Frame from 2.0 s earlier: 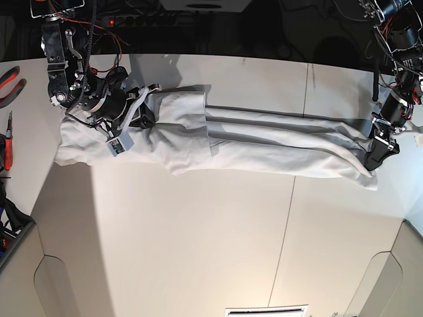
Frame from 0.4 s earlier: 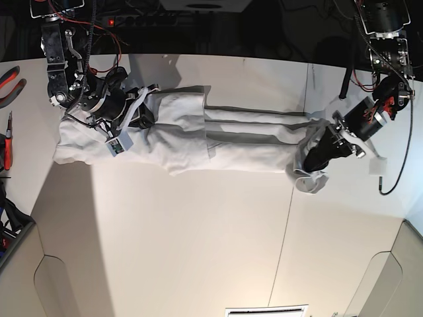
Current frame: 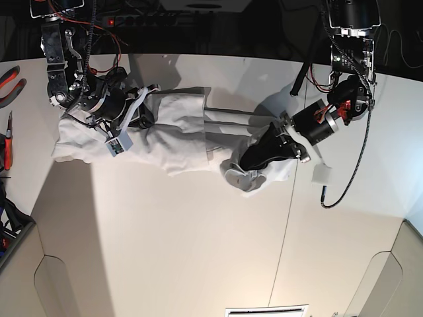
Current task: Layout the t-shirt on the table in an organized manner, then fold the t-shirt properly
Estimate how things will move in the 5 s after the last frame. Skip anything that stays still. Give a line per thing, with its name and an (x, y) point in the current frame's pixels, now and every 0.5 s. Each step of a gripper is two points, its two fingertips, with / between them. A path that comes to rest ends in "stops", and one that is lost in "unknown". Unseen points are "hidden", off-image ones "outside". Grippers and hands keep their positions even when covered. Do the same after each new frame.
white t-shirt: (174, 139) (172, 140) (165, 139) (164, 137) (162, 135) (164, 135) (165, 137) (166, 139) (163, 150) stops
robot's left gripper: (248, 160)/(246, 160) (214, 150)/(211, 149) (186, 149)/(184, 147) (181, 151)/(171, 143) (175, 170)/(163, 158) (236, 153)/(229, 146) (263, 159)/(260, 156) (276, 171)/(272, 169) (271, 175)/(267, 172) (268, 178)/(264, 175) (271, 175)/(267, 173)
robot's right gripper: (145, 123)/(145, 123) (145, 123)/(145, 123) (145, 123)/(145, 123) (146, 124)/(146, 124) (146, 133)/(146, 133) (166, 163)/(166, 163) (238, 117)/(238, 117) (200, 150)/(200, 150) (189, 164)/(189, 164) (192, 175)/(192, 175) (162, 231)/(147, 236)

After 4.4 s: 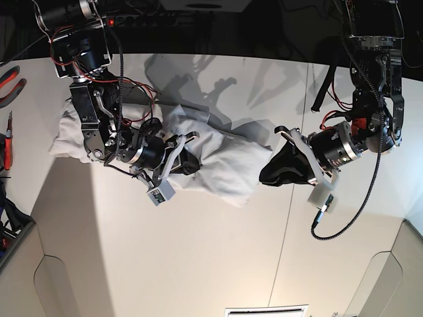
white t-shirt: (163, 150) (163, 149) (163, 149) (163, 148) (162, 148) (162, 149) (162, 149) (162, 150) (163, 151) (166, 155) (186, 161)
robot's left gripper: (268, 178)/(264, 175) (269, 177)/(265, 174) (276, 178)/(266, 171) (276, 178)/(266, 171) (276, 178)/(266, 171) (276, 178)/(266, 171) (276, 178)/(266, 171) (276, 178)/(266, 171) (272, 175)/(271, 175) (238, 171)/(237, 170) (237, 154)/(237, 154)
robot's right gripper: (191, 169)/(191, 169) (186, 216)/(172, 224) (37, 191)/(21, 186) (48, 136)/(40, 124) (70, 137)/(60, 126) (69, 135)/(57, 124) (67, 148)/(52, 139) (70, 146)/(54, 137) (76, 145)/(75, 144) (70, 167)/(69, 166) (106, 193)/(104, 193)

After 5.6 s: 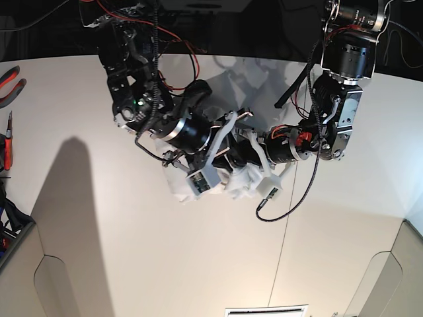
white t-shirt: (215, 162) (219, 174) (224, 179) (228, 184) (233, 179) stops
robot's left gripper: (234, 154)/(233, 153) (246, 199)/(246, 199) (245, 199)/(244, 198) (248, 204)/(247, 203) (247, 256)/(246, 255) (258, 226)/(257, 226) (248, 218)/(247, 218) (253, 198)/(252, 198) (256, 198)/(255, 197) (270, 193)/(269, 193) (284, 197)/(283, 197)
robot's right gripper: (236, 166)/(234, 167) (234, 186)/(232, 187) (232, 218)/(229, 219) (249, 197)/(247, 198) (254, 189)/(253, 190) (255, 188)/(253, 190) (254, 188)/(253, 189) (258, 182)/(248, 189) (257, 179)/(240, 192) (263, 171)/(248, 187) (292, 177)/(278, 197)

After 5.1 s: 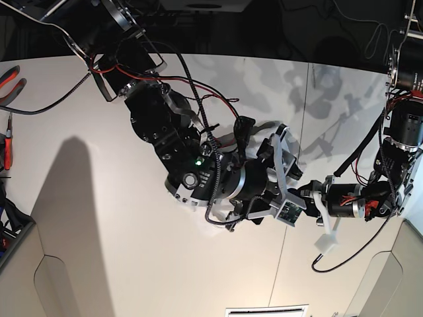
white t-shirt: (235, 178) (235, 178) (235, 177) (239, 184) (240, 185) (242, 185) (244, 186) (240, 188) (237, 189) (237, 190) (146, 216)
robot's left gripper: (284, 198)/(283, 198) (295, 235)/(294, 235) (232, 217)/(232, 217) (259, 168)/(258, 168) (269, 169)/(269, 169) (269, 169)/(268, 169) (269, 169)/(268, 169) (270, 185)/(270, 185) (296, 261)/(296, 260) (296, 246)/(295, 246) (294, 227)/(293, 227)
robot's right gripper: (294, 182)/(280, 202) (180, 267)/(180, 267) (184, 213)/(184, 213) (179, 209)/(179, 209) (194, 237)/(194, 237) (232, 227)/(232, 227) (210, 195)/(210, 195) (203, 209)/(203, 209) (222, 256)/(222, 256) (238, 204)/(238, 204) (140, 215)/(140, 215)

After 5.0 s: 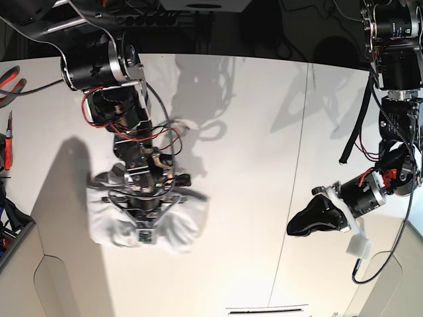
white t-shirt: (146, 216) (143, 217) (144, 217) (146, 217) (141, 221) (117, 214) (83, 198) (44, 174) (43, 173) (51, 175) (52, 175)
orange-handled screwdriver: (9, 143) (9, 143) (9, 143) (9, 143) (9, 143) (9, 143) (9, 143) (3, 136) stops
robot's left gripper: (294, 227)/(293, 227) (294, 229)/(293, 228) (293, 218)/(292, 217) (272, 213)/(272, 213) (266, 212)/(265, 212) (282, 208)/(281, 208) (284, 198)/(283, 198) (279, 192)/(279, 192) (273, 198)/(273, 198) (267, 205)/(267, 205) (323, 171)/(323, 170)
robot's right gripper: (140, 215)/(140, 215) (159, 249)/(159, 249) (144, 269)/(144, 269) (119, 236)/(119, 236) (109, 206)/(109, 206) (88, 182)/(88, 182) (63, 158)/(63, 158) (33, 138)/(33, 138) (54, 219)/(54, 219) (65, 239)/(65, 239) (91, 154)/(91, 154)

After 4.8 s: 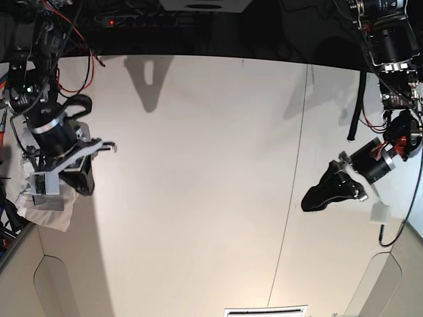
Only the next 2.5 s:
robot's left gripper: (307, 203)/(306, 203) (339, 84)/(339, 84) (350, 1)/(349, 1) outside outside (275, 20)/(274, 20)
robot's right gripper: (86, 193)/(86, 193) (96, 94)/(96, 94) (88, 32)/(88, 32) outside (114, 16)/(114, 16) (132, 41)/(132, 41)

